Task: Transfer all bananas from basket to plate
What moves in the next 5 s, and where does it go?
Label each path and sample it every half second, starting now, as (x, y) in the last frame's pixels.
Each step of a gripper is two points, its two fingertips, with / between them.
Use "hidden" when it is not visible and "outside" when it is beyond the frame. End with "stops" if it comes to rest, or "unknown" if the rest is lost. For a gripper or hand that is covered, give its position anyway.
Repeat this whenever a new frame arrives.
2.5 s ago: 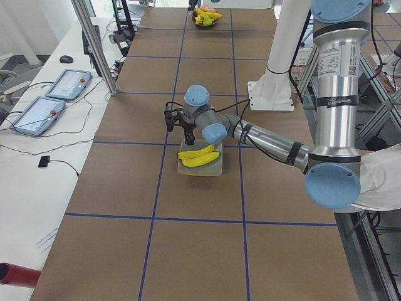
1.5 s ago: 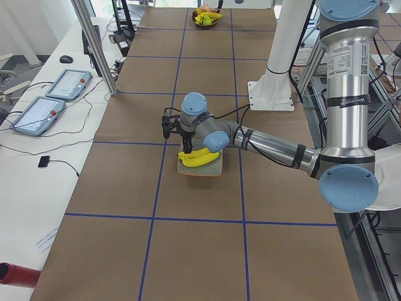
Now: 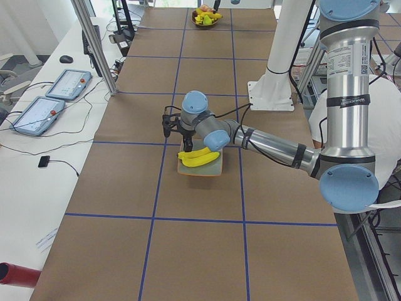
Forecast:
straight yellow banana: (212, 15) (212, 15) (211, 14) (210, 14) (208, 13) (205, 10) (196, 11) (184, 17) (179, 26) (180, 37) (183, 46)
robot's left gripper: (185, 149)/(184, 131) (186, 148)/(184, 130) (186, 147)/(185, 129) (187, 146)/(185, 127) (187, 145)/(185, 126) (186, 144)/(184, 125) (178, 127)/(174, 109) (172, 100)/(167, 83) (175, 81)/(171, 65) (178, 69)/(175, 53) (180, 62)/(177, 47)
robot's right gripper: (216, 15)/(218, 12) (214, 16)/(217, 13) (215, 17)/(217, 15) (215, 17)/(216, 16) (213, 16)/(214, 15) (211, 13)/(212, 12) (201, 9)/(202, 9) (188, 16)/(189, 16) (182, 29)/(183, 29) (184, 39)/(186, 40) (187, 47)/(190, 47)

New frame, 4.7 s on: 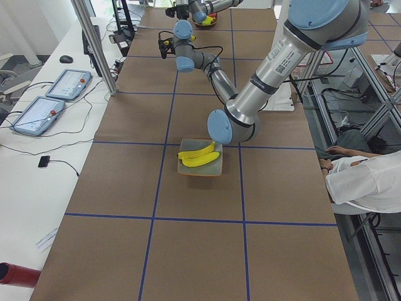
straight yellow banana: (180, 40) (184, 49) (186, 50) (187, 50) (187, 50) (187, 50) (187, 50) hidden (195, 87) (196, 95) (199, 109)
robot's left gripper: (179, 66)/(175, 51) (180, 61)/(177, 46) (178, 59)/(174, 44) (178, 59)/(173, 45) (178, 58)/(174, 46) (177, 55)/(175, 48) (177, 54)/(175, 48) (177, 61)/(175, 55) (183, 84)/(181, 78) (187, 102)/(184, 95) (190, 119)/(188, 113)
robot's right gripper: (185, 41)/(188, 42) (188, 49)/(192, 49) (191, 51)/(195, 51) (192, 50)/(195, 51) (191, 50)/(194, 51) (190, 49)/(193, 51) (190, 48)/(195, 50) (190, 39)/(197, 43) (184, 29)/(190, 34) (184, 24)/(188, 27) (182, 25)/(186, 27)

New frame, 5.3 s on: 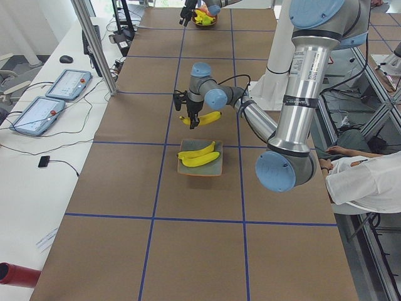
straight yellow banana: (201, 119) (199, 126) (197, 132) (197, 138) (198, 144) (199, 149) stops
robot's left gripper: (192, 128)/(190, 123) (191, 136)/(189, 130) (188, 143)/(186, 137) (187, 148)/(185, 142) (187, 149)/(185, 144) (187, 151)/(184, 144) (189, 148)/(185, 136) (193, 138)/(188, 123) (191, 136)/(187, 121) stops
robot's right gripper: (182, 25)/(186, 27) (181, 26)/(185, 28) (181, 27)/(186, 28) (182, 28)/(186, 30) (182, 29)/(186, 30) (182, 29)/(186, 30) (182, 28)/(187, 30) (185, 29)/(189, 29) (187, 23)/(189, 21) (197, 15)/(200, 13) (209, 16)/(213, 14)

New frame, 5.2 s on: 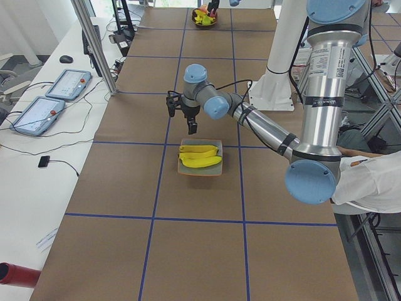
curved yellow banana: (202, 15) (202, 15) (202, 15) (202, 15) (203, 14) (204, 14) (204, 13) (203, 12) (200, 9) (198, 6) (191, 7)
robot's left gripper: (190, 134)/(187, 118) (190, 133)/(187, 118) (191, 131)/(187, 116) (191, 131)/(187, 115) (190, 127)/(185, 111) (189, 124)/(184, 109) (189, 122)/(184, 107) (189, 119)/(184, 104) (189, 113)/(184, 98) (184, 96)/(178, 81) (177, 86)/(171, 69)
robot's right gripper: (210, 17)/(215, 15) (211, 19)/(217, 17) (212, 20)/(216, 18) (212, 22)/(216, 20) (213, 23)/(216, 21) (214, 23)/(216, 22) (214, 22)/(216, 21) (213, 18)/(215, 17) (211, 11)/(212, 10) (207, 8)/(208, 7) (201, 11)/(202, 10)

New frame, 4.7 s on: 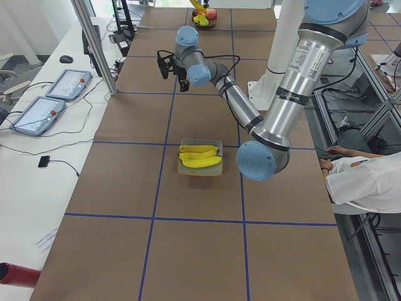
curved yellow banana: (197, 5) (188, 8) (185, 16) (182, 25) (184, 31) (190, 33) (195, 36) stops
robot's left gripper: (182, 92)/(176, 76) (174, 84)/(169, 68) (169, 74)/(165, 58) (169, 65)/(166, 49) (171, 62)/(169, 46) (178, 55)/(177, 39) (183, 53)/(183, 36) (185, 50)/(185, 33) (187, 49)/(187, 32) (190, 48)/(190, 32) (192, 45)/(192, 32)
robot's right gripper: (206, 9)/(207, 8) (198, 13)/(199, 11) (192, 22)/(192, 21) (192, 28)/(192, 27) (200, 32)/(199, 32) (206, 31)/(206, 32) (208, 33)/(208, 34) stops

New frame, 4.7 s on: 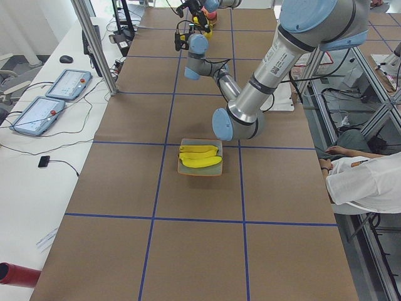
curved yellow banana: (197, 36) (197, 36) (197, 36) (198, 42) (199, 53) (200, 69) (200, 95) (201, 119) (201, 143) (201, 156) (200, 157)
robot's left gripper: (191, 48)/(191, 31) (192, 44)/(192, 33) (192, 43)/(192, 35) (192, 45)/(192, 37) (193, 60)/(192, 52) (192, 81)/(192, 73) (197, 113)/(196, 105) (199, 145)/(198, 136) (199, 161)/(197, 153) (197, 169)/(195, 161) (196, 168)/(194, 160)
robot's right gripper: (210, 33)/(210, 35) (210, 33)/(210, 34) (211, 32)/(210, 34) (206, 24)/(205, 29) (197, 24)/(196, 26) (190, 29)/(190, 27) (185, 31)/(186, 27) stops

